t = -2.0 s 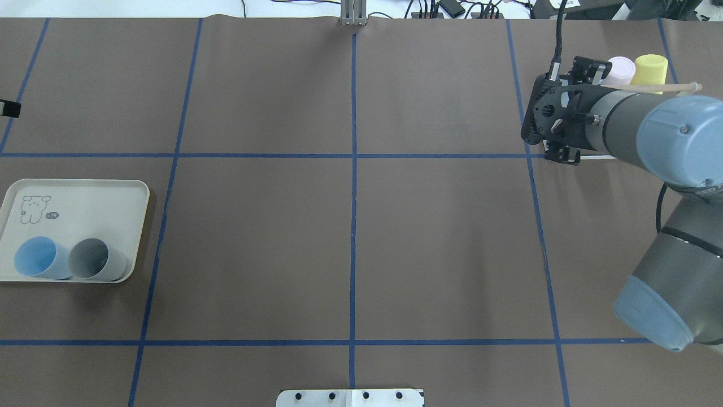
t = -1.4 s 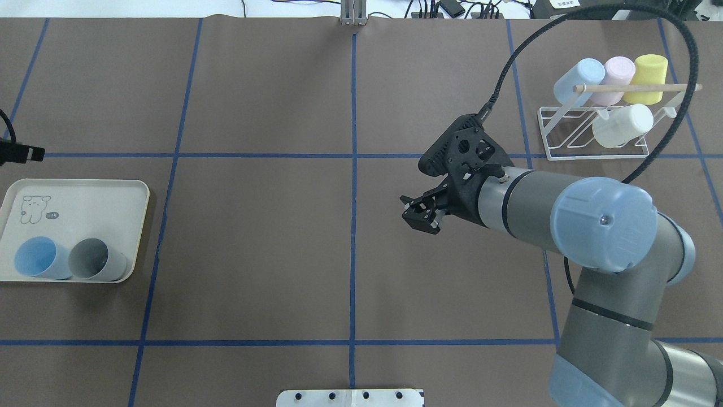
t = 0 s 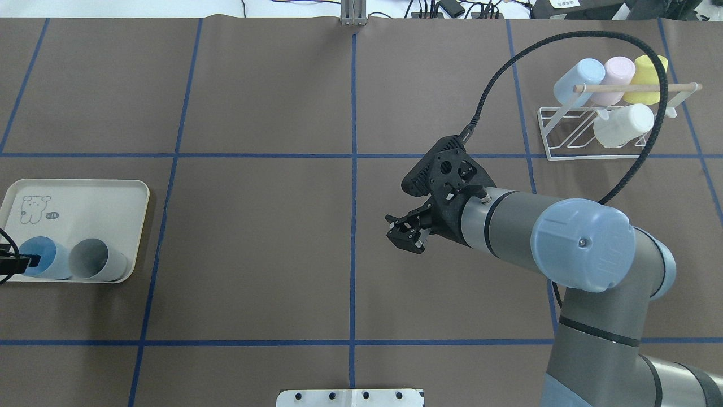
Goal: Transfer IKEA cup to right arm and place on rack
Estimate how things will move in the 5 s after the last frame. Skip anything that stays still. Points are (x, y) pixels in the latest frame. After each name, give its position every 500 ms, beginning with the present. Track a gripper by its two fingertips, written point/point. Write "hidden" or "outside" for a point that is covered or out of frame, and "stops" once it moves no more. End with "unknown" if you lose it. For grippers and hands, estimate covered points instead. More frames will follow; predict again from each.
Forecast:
light blue cup: (43, 258) (44, 256) (25, 237) (34, 188) (67, 148) (157, 138) (265, 169) (310, 191) (318, 202) (317, 209) (320, 220)
robot's left gripper: (28, 249)/(54, 261) (46, 252)/(48, 253) (21, 228)/(21, 228) (8, 168)/(9, 168) (60, 127)/(60, 127) (129, 138)/(129, 138) (259, 177)/(259, 177) (294, 198)/(294, 198) (295, 204)/(296, 204) (295, 211)/(296, 211) (299, 223)/(299, 223)
robot's right gripper: (390, 219)/(425, 180) (390, 219)/(425, 180) (386, 221)/(421, 182) (365, 230)/(398, 190) (339, 246)/(369, 202) (326, 255)/(353, 207) (321, 257)/(347, 206) stops

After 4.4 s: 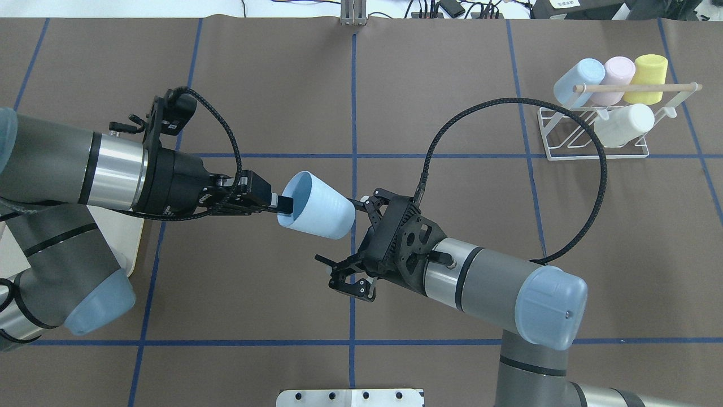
light blue cup: (316, 206) (320, 220) (319, 221) (320, 218) (323, 213) (350, 186) (394, 153) (463, 132) (540, 117) (617, 102) (643, 98)
robot's left gripper: (295, 209)/(295, 209) (299, 223)/(299, 222) (298, 224)/(299, 224) (298, 224)/(299, 224) (287, 216)/(298, 212) (214, 177)/(240, 171) (135, 136)/(165, 141) (27, 121)/(58, 140) outside/(29, 140) stops
robot's right gripper: (319, 256)/(345, 205) (318, 256)/(345, 204) (318, 254)/(342, 205) (317, 247)/(336, 210) (321, 239)/(340, 203) (347, 210)/(369, 177) (394, 180)/(412, 146) (471, 137)/(482, 100) (575, 102)/(573, 63) (683, 98)/(669, 63) (682, 104)/(666, 72)

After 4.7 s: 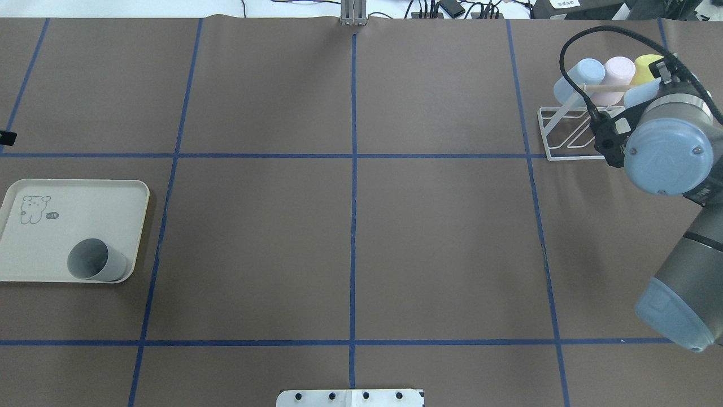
light blue cup: (648, 96) (640, 99) (632, 101) (625, 103) (622, 105) (616, 109) (602, 115) (591, 122) (591, 122) hidden hidden
robot's left gripper: outside/(29, 141) outside/(29, 141) outside/(30, 141) outside/(29, 141) outside/(29, 142) outside/(30, 142) outside/(30, 142) outside/(30, 142) outside/(30, 141) outside/(25, 148) (15, 172)/(48, 185)
robot's right gripper: (690, 102)/(674, 69) (671, 106)/(655, 74) (660, 110)/(644, 80) (653, 115)/(637, 85) (640, 115)/(622, 87) (638, 117)/(620, 90) (641, 118)/(618, 86) (638, 115)/(610, 78) (592, 102)/(573, 56) (520, 136)/(533, 84) (449, 158)/(484, 118)

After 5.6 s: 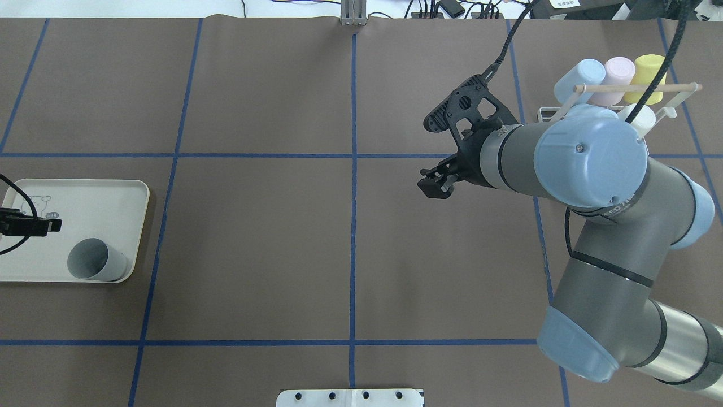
grey cup: (98, 260) (98, 260) (98, 260) (88, 237) (74, 205) (117, 195) (183, 193) (248, 191) (279, 195) (286, 205) (289, 211)
robot's left gripper: (38, 215)/(73, 225) (57, 240)/(92, 251) (83, 254)/(104, 259) (87, 252)/(88, 253) (58, 207)/(58, 208) (111, 156)/(112, 156) (172, 148)/(172, 147) (224, 180)/(225, 179) (262, 203)/(262, 202) (265, 208)/(265, 208) (270, 219)/(270, 218)
robot's right gripper: (426, 174)/(463, 138) (425, 180)/(462, 144) (425, 182)/(461, 146) (422, 181)/(458, 145) (397, 183)/(431, 146) (355, 204)/(382, 164) (326, 220)/(354, 176) (303, 245)/(330, 196) (294, 253)/(321, 201) stops

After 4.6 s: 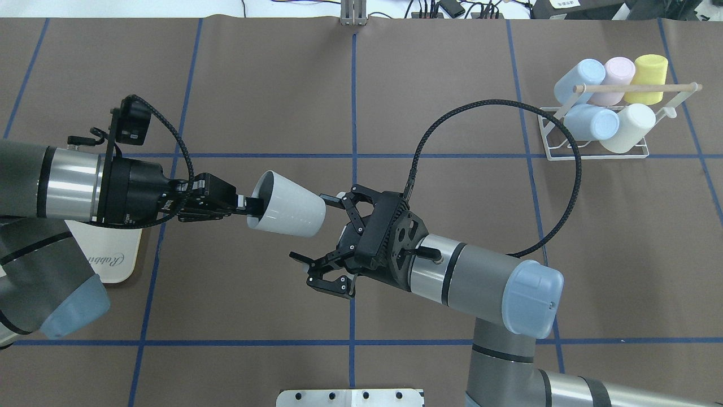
grey cup: (287, 206) (290, 212) (291, 216) (293, 213) (294, 211) (313, 189) (332, 167) (370, 138) (499, 93) (644, 72) (698, 77)
robot's left gripper: (265, 210)/(266, 209) (270, 219)/(271, 219) (272, 221)/(272, 220) (272, 221)/(273, 220) (274, 220)/(275, 219) (238, 197)/(254, 188) (172, 150)/(195, 145) (73, 105)/(102, 116) outside/(5, 100) outside outside
robot's right gripper: (293, 253)/(319, 201) (292, 253)/(319, 200) (293, 253)/(319, 200) (294, 243)/(314, 202) (295, 238)/(315, 198) (303, 228)/(322, 190) (326, 198)/(345, 161) (397, 157)/(414, 119) (523, 110)/(529, 65) (681, 85)/(668, 44) outside

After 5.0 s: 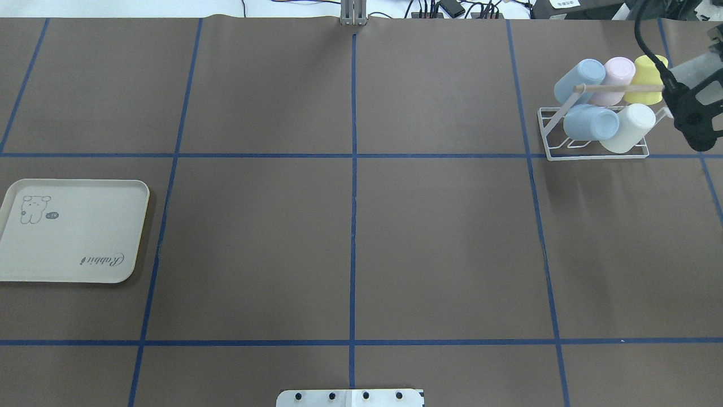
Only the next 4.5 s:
grey cup: (698, 77) (706, 91) (695, 98) (687, 103) (682, 106) (681, 106) (682, 105) (683, 105) (683, 105) (679, 111)
robot's right gripper: outside outside/(721, 66) outside/(708, 72) (721, 107)/(702, 78) (716, 108)/(697, 81) (712, 109)/(693, 82) stops

